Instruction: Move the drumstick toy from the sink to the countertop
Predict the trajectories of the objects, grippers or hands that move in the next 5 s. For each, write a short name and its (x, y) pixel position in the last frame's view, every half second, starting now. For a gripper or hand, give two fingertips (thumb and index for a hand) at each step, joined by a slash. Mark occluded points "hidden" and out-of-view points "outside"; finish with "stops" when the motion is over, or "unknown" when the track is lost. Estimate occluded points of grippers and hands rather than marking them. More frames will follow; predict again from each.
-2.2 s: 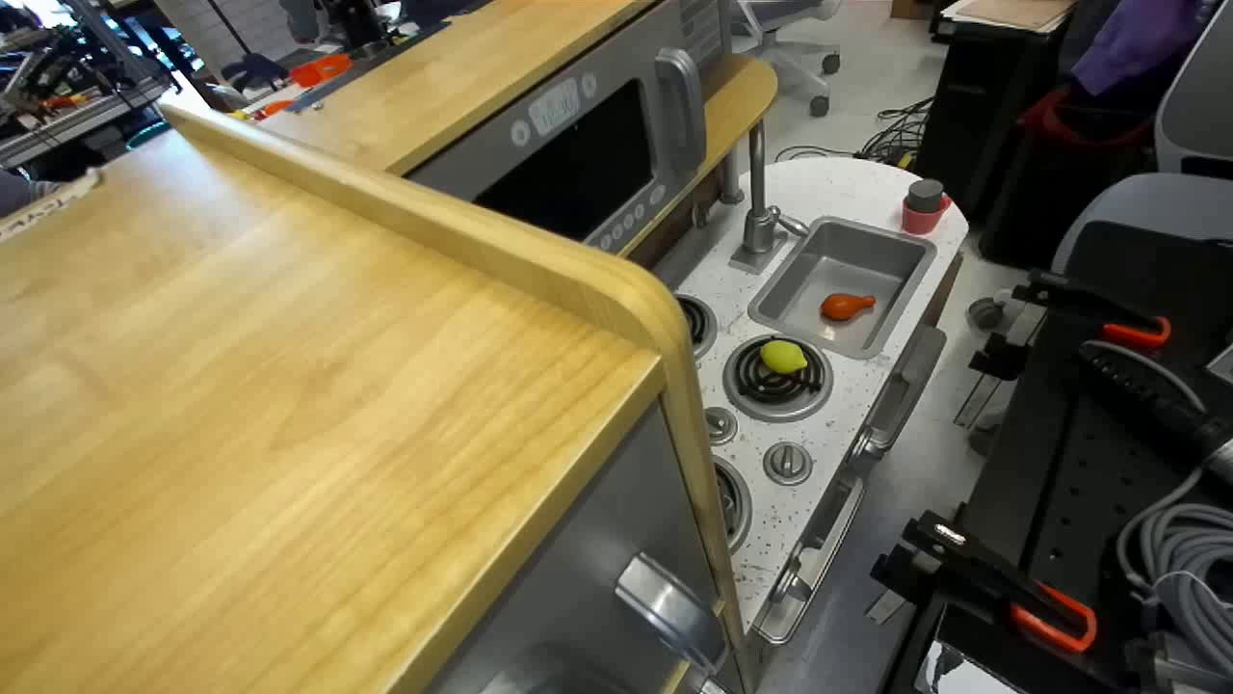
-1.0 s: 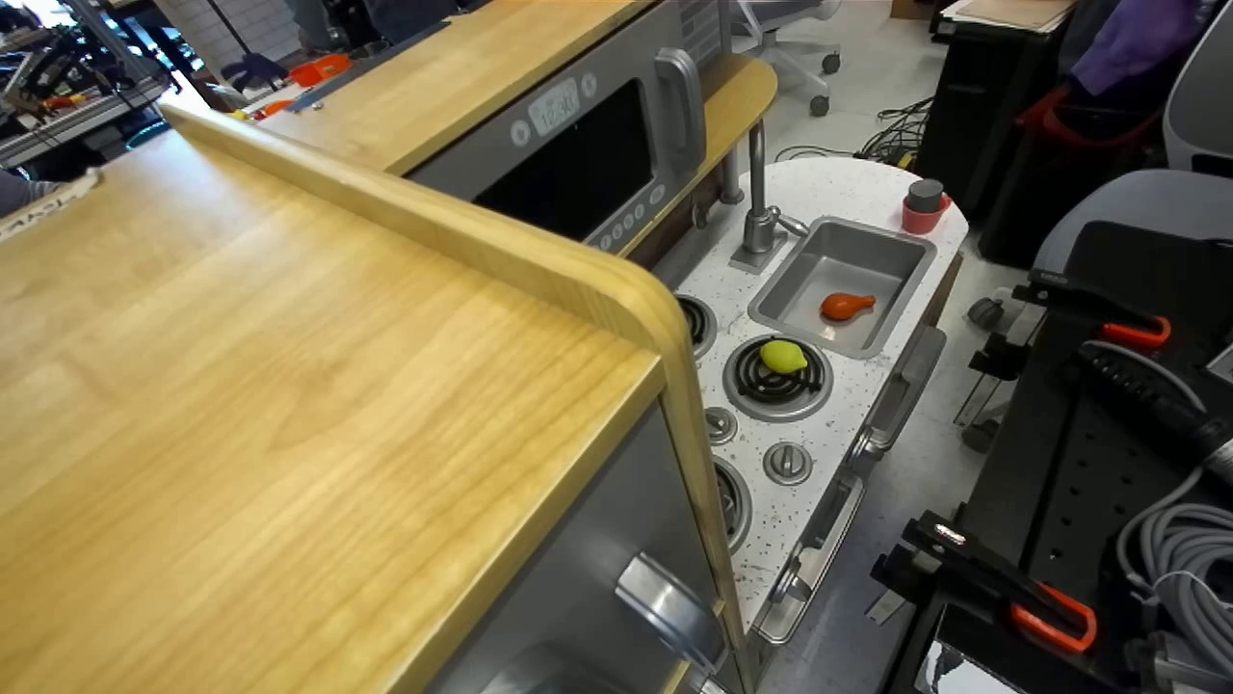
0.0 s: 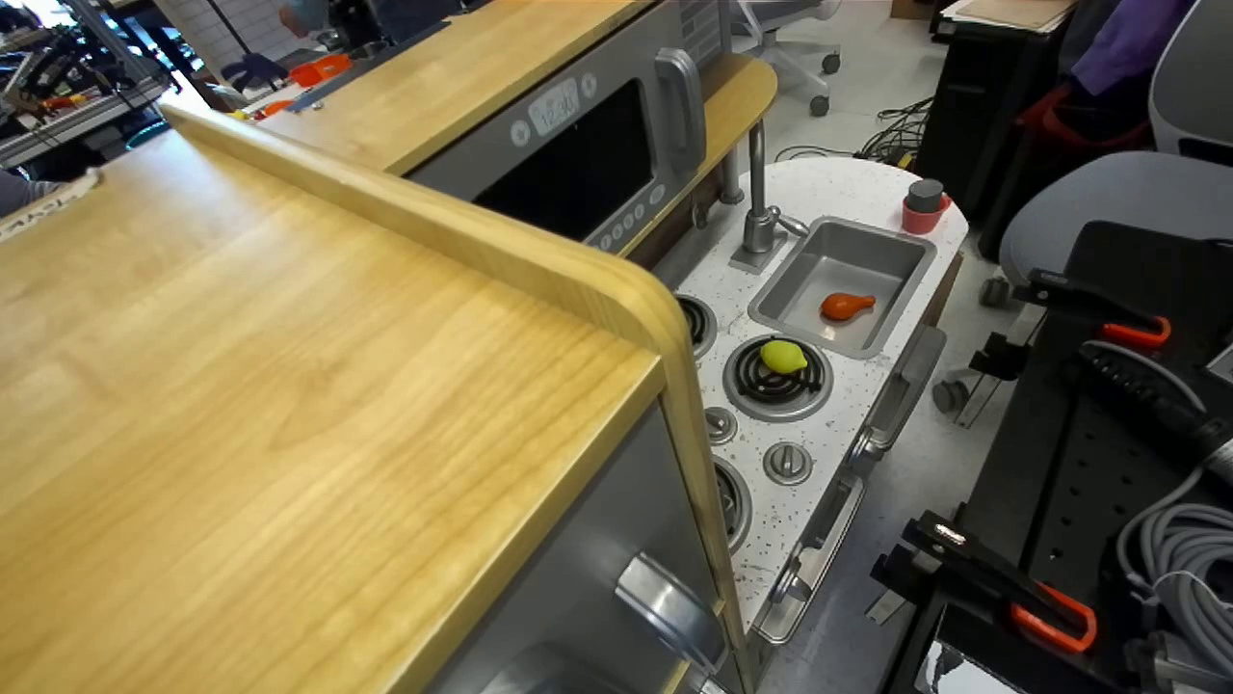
grey office chair: (1137, 189) (1117, 179) stops
white VR controller: hidden hidden hidden hidden hidden hidden hidden hidden (1201, 94) (1174, 123) (1166, 143)
human hand: outside outside outside outside outside outside outside outside (1208, 61)/(1175, 59) (1175, 103)/(1132, 103) (1162, 125)/(1120, 127)
gripper: outside outside outside outside outside/(1222, 58) (1190, 14)/(1127, 99) (1091, 71)/(1035, 132) (1013, 141)/(968, 187) (960, 161)/(920, 202) (920, 197)/(888, 239) (887, 228)/(860, 270)

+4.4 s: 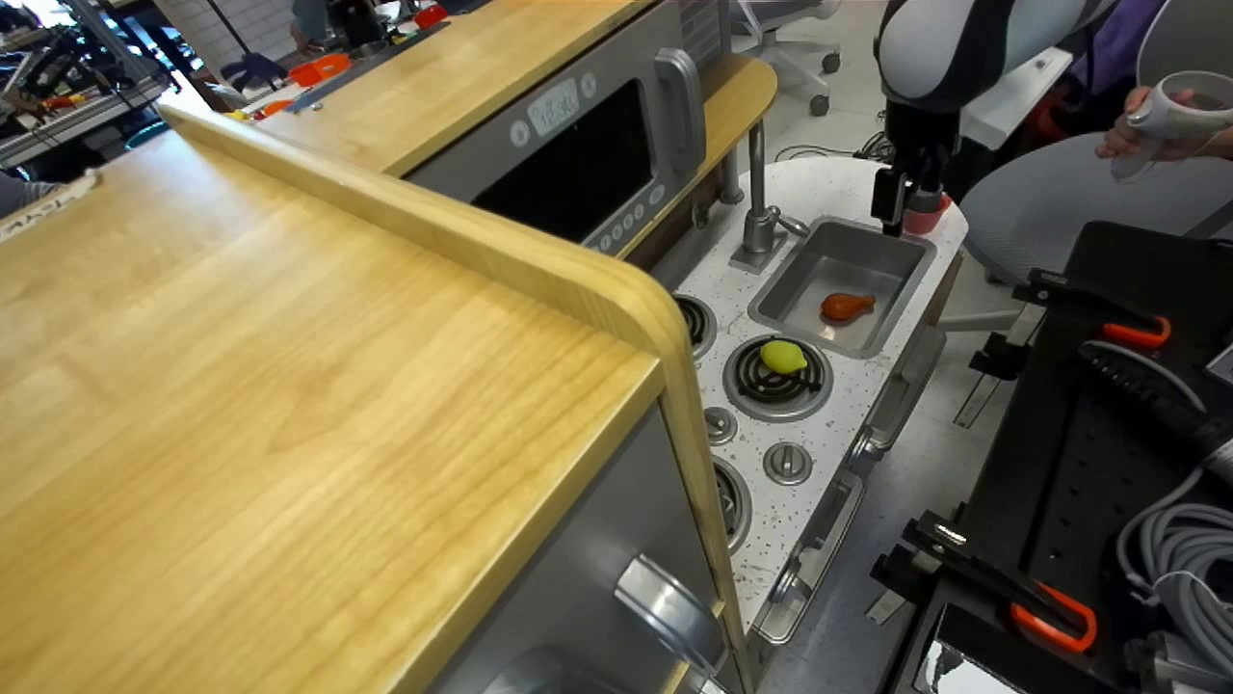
orange toy drumstick: (844, 307) (844, 307) (844, 307) (844, 307) (844, 307) (844, 307) (839, 303) (826, 297) (821, 291) (835, 255) (867, 191)
white VR controller: (1175, 120) (1167, 139) (1159, 159) (1151, 178) (1139, 182) (1127, 186) (1150, 182) (1198, 168) hidden hidden (1225, 69)
human hand: (1177, 98)/(1135, 98) (1165, 121)/(1122, 122) (1152, 143)/(1110, 146) (1140, 164)/(1097, 168) (1126, 170)/(1086, 173) (1112, 176)/(1075, 178) (1141, 171)/(1100, 174) (1208, 146)/(1166, 154) (1229, 131)/(1210, 148) outside (1229, 31)/(1212, 39)
gripper: (927, 191)/(894, 232) (892, 222)/(864, 264) (871, 251)/(845, 292) (865, 269)/(840, 310) (871, 283)/(846, 324) (872, 282)/(846, 321) (864, 291)/(847, 317) (853, 305)/(849, 313) (844, 303)/(840, 311) (869, 274)/(864, 283) (899, 208)/(892, 217)

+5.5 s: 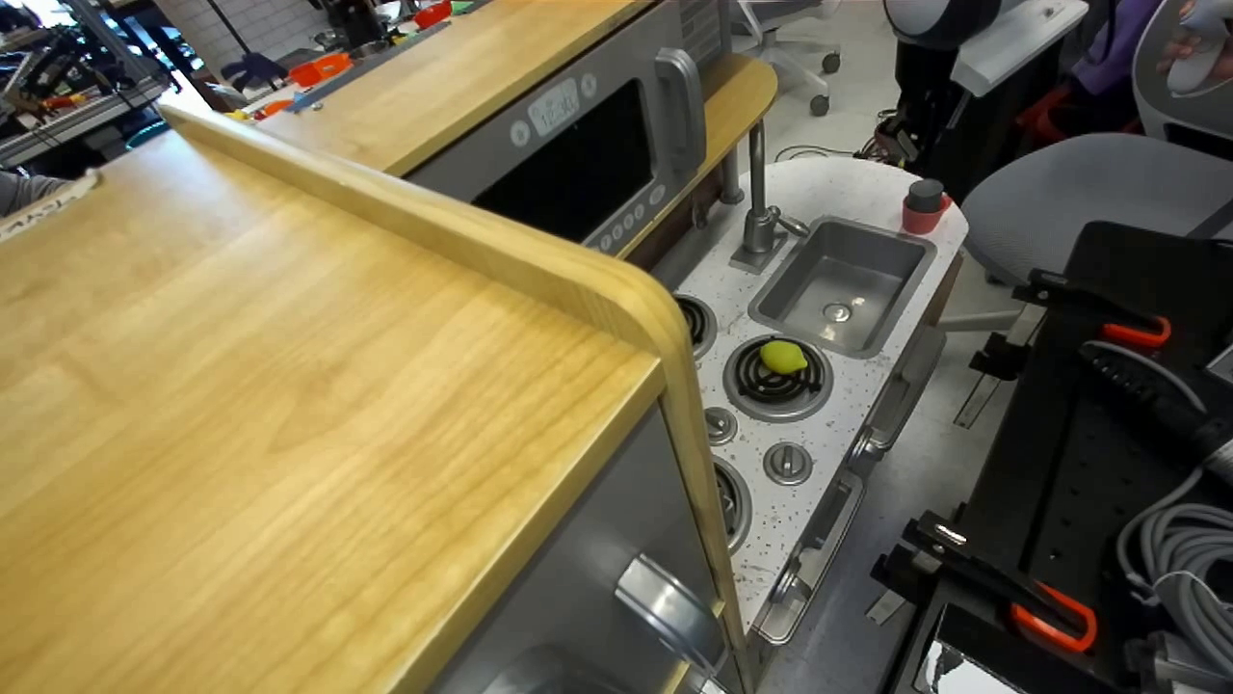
orange toy drumstick: (898, 143) (914, 112) (908, 118) (902, 135) (910, 154) (902, 167) stops
white VR controller: (1204, 54) (1177, 52) (1140, 66) (1111, 93) (1091, 106) (1080, 122) (1101, 98) (1204, 71) hidden hidden hidden
human hand: (1221, 12)/(1189, 13) (1183, 24)/(1153, 26) (1138, 48)/(1108, 56) (1109, 75)/(1078, 86) (1087, 91)/(1056, 102) (1076, 107)/(1045, 118) (1095, 78)/(1061, 84) (1215, 16)/(1182, 13) outside outside outside
gripper: (923, 161)/(913, 169) (932, 139)/(922, 146) (927, 141)/(916, 148) (922, 159)/(911, 164) (930, 172)/(919, 177) (931, 186)/(921, 191) (933, 187)/(915, 197) (917, 162)/(873, 186) (891, 148)/(839, 169) (894, 125)/(844, 151) (935, 124)/(890, 159)

